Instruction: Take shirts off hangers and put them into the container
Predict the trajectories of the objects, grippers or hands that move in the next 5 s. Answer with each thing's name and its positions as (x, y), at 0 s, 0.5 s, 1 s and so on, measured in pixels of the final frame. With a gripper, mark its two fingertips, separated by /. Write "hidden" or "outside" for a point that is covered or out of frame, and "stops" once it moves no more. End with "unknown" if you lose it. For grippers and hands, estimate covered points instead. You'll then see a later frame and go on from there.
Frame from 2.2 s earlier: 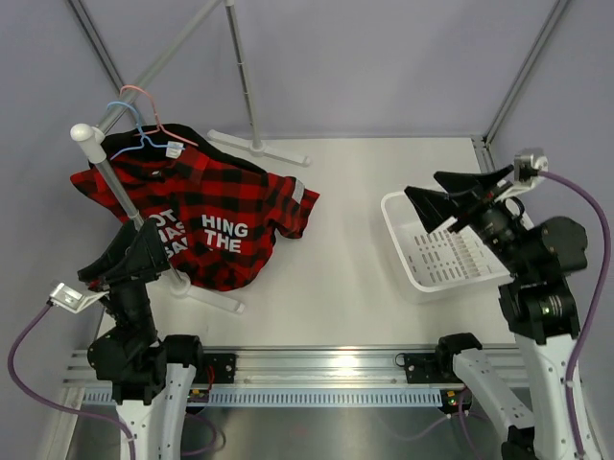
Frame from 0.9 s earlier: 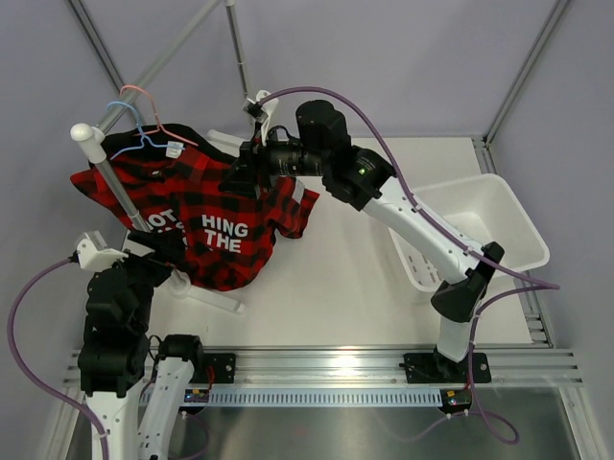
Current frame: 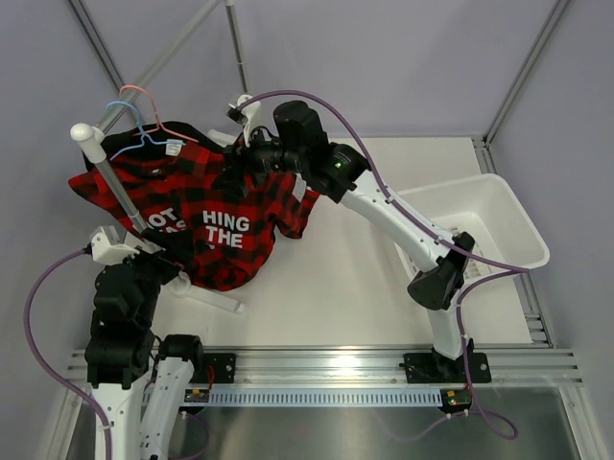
red plaid shirt: (199, 212) (201, 215) (199, 216) (198, 216) (209, 223) (224, 232) (238, 241) (243, 244) stops
blue hanger: (153, 156) (153, 159) (152, 159) (151, 160) (163, 167) (181, 175) (198, 184) (202, 183) (200, 183) (196, 185) (193, 188)
robot's left gripper: (163, 251)/(189, 230) (167, 250)/(193, 230) (168, 250)/(194, 231) (169, 250)/(195, 231) (175, 240)/(203, 227) (164, 203)/(196, 198) (147, 154)/(181, 150) (172, 157)/(204, 155) (176, 165)/(209, 169) (184, 166)/(215, 171) (200, 166)/(203, 166)
robot's right gripper: (212, 187)/(225, 167) (210, 166)/(226, 142) (214, 170)/(226, 152) (207, 186)/(210, 181) (210, 176)/(210, 176) (235, 185)/(235, 185) (265, 225)/(265, 225) (266, 228)/(266, 228) (259, 221)/(259, 221) (256, 223)/(256, 223) (255, 229)/(255, 229)

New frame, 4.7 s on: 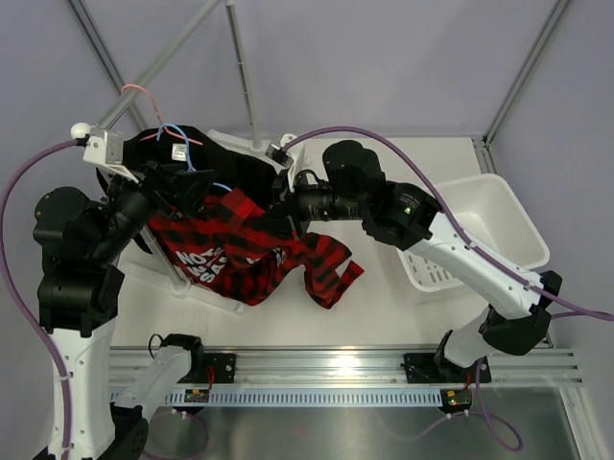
red plaid shirt: (246, 245) (246, 245) (247, 245) (247, 244) (264, 241) (288, 255) (355, 203) (427, 145) (493, 94) (477, 142) (524, 201)
blue hanger: (195, 186) (192, 190) (194, 190) (193, 192) (206, 193) (244, 201) (251, 218) (254, 237) (257, 255) (256, 260) (256, 264)
black shirt: (202, 196) (202, 196) (204, 197) (204, 197) (206, 197) (209, 195) (211, 195) stops
robot's left gripper: (186, 165)/(214, 170) (198, 167)/(201, 167) (196, 168)/(200, 169) (193, 168)/(197, 169) (192, 166)/(196, 167) (207, 167)/(210, 167) (201, 134)/(200, 135) (183, 212)/(183, 216) (230, 220)/(231, 220) (233, 227)/(235, 227) (235, 230)/(236, 231)
robot's right gripper: (255, 225)/(255, 225) (248, 242)/(260, 220) (279, 264)/(297, 230) (307, 253)/(314, 245) (362, 237)/(362, 237) (401, 255)/(401, 255) (331, 246)/(331, 246) (398, 70)/(398, 70) outside outside outside

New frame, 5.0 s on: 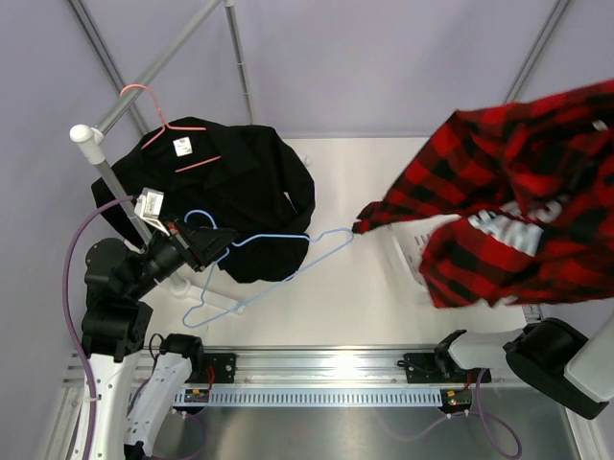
red plaid shirt: (523, 198) (565, 284) (510, 224) (426, 166) (464, 173) (469, 187) (446, 233) stops
blue hanger: (256, 264) (255, 268) (255, 274) (254, 280) (253, 282) (252, 286) (250, 292) (250, 294) (243, 291) (240, 293) (250, 290)
robot's left gripper: (235, 230)/(236, 230) (235, 233)/(237, 234) (238, 239)/(239, 240) (235, 248)/(236, 249) (237, 248)/(238, 249) (239, 252)/(240, 253) (237, 258)/(238, 259) (241, 257)/(242, 257) (238, 252)/(239, 252) (239, 257)/(241, 257) (241, 264)/(249, 271)
robot's right gripper: outside outside outside outside outside (579, 56)/(579, 56) (504, 187)/(505, 188) (423, 160)/(458, 175) (313, 238)/(342, 225) (287, 291)/(295, 268) (291, 293)/(291, 293)

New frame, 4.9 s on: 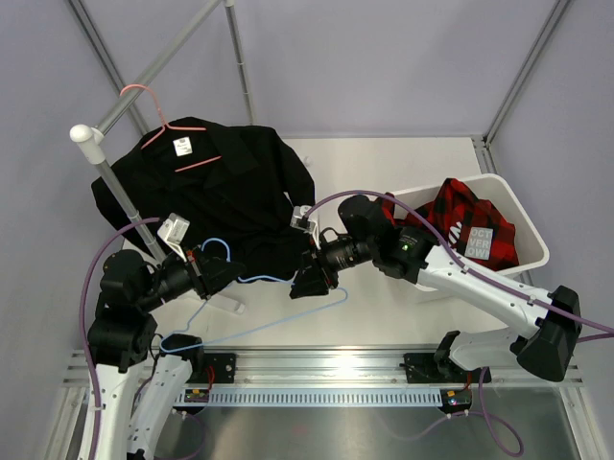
blue hanger: (242, 300) (276, 256) (260, 202) (215, 167) (220, 175) (239, 185) (208, 179) (161, 165) (155, 165) (137, 176) (136, 172)
robot's left gripper: (244, 265)/(245, 266) (222, 257)/(242, 275) (211, 265)/(235, 266) (212, 270)/(235, 270) (214, 271)/(236, 271) (214, 270)/(237, 270) (214, 270)/(237, 270) (215, 270)/(237, 270) (215, 270)/(238, 270) (219, 268)/(240, 269) (252, 239)/(274, 243)
robot's right gripper: (291, 295)/(292, 288) (300, 282)/(300, 282) (312, 208)/(312, 208) (247, 181)/(247, 181) (259, 202)/(259, 202) (292, 206)/(292, 206) (262, 207)/(262, 207) (198, 182)/(198, 182) (196, 173)/(196, 173) (193, 230)/(217, 204) (332, 173)/(371, 152)

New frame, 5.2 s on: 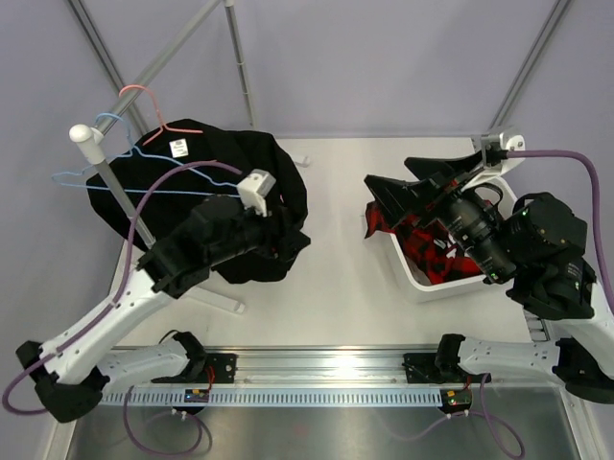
red plaid shirt: (449, 231) (449, 231) (449, 231) (451, 231) (451, 231) (447, 235) (428, 241) (413, 241) stops
white plastic basket: (462, 237) (462, 237) (462, 237) (462, 237) (462, 237) (461, 237) (439, 239) (427, 240) stops
robot's left gripper: (284, 230)/(308, 238) (329, 234)/(353, 243) (349, 232)/(373, 245) (370, 217)/(371, 217) (374, 189)/(374, 190) (428, 168)/(429, 169) (405, 246)/(421, 259) (380, 167)/(411, 189) (269, 237)/(286, 242) (256, 274)/(270, 276) (256, 277)/(272, 279)
robot's right gripper: (364, 176)/(402, 158) (403, 212)/(438, 198) (431, 222)/(464, 208) (431, 226)/(464, 212) (436, 228)/(468, 214) (441, 224)/(474, 212) (450, 218)/(482, 207) (449, 215)/(482, 203) (378, 199)/(418, 181) (261, 137)/(293, 112) (255, 137)/(270, 111)

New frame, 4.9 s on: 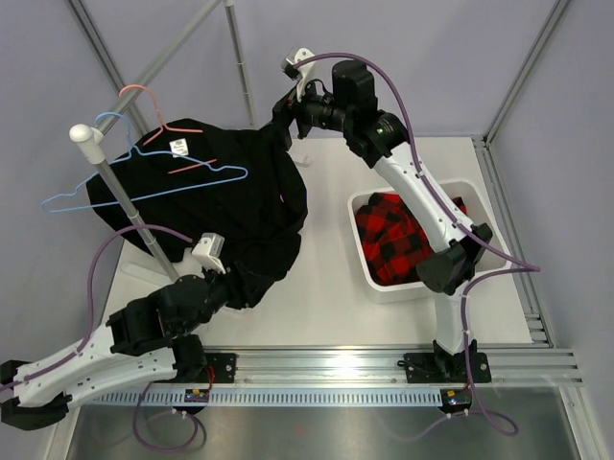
black shirt: (208, 198) (208, 193) (206, 190) (218, 177) (269, 213) (288, 234) (294, 247) (297, 253) (299, 253) (296, 247) (329, 250)
pink hanger: (173, 147) (172, 137) (170, 131) (183, 116) (251, 146) (282, 176) (294, 196) (294, 208) (289, 208) (283, 197) (289, 198)
robot's left gripper: (256, 277)/(271, 279) (258, 278)/(276, 281) (258, 278)/(276, 281) (266, 269)/(286, 275) (270, 190)/(297, 199) (290, 177)/(315, 183) (280, 178)/(304, 183) (287, 175)/(311, 182) (295, 164)/(298, 165) (287, 156)/(290, 157) (287, 151)/(291, 152)
robot's right gripper: (258, 134)/(276, 107) (248, 150)/(250, 144) (245, 148)/(245, 148) (273, 137)/(273, 137) (325, 179)/(325, 179) (363, 218)/(363, 218) (370, 238)/(370, 238) (371, 247)/(371, 247) (375, 270)/(393, 239) (379, 249)/(379, 249) (471, 227)/(471, 227)

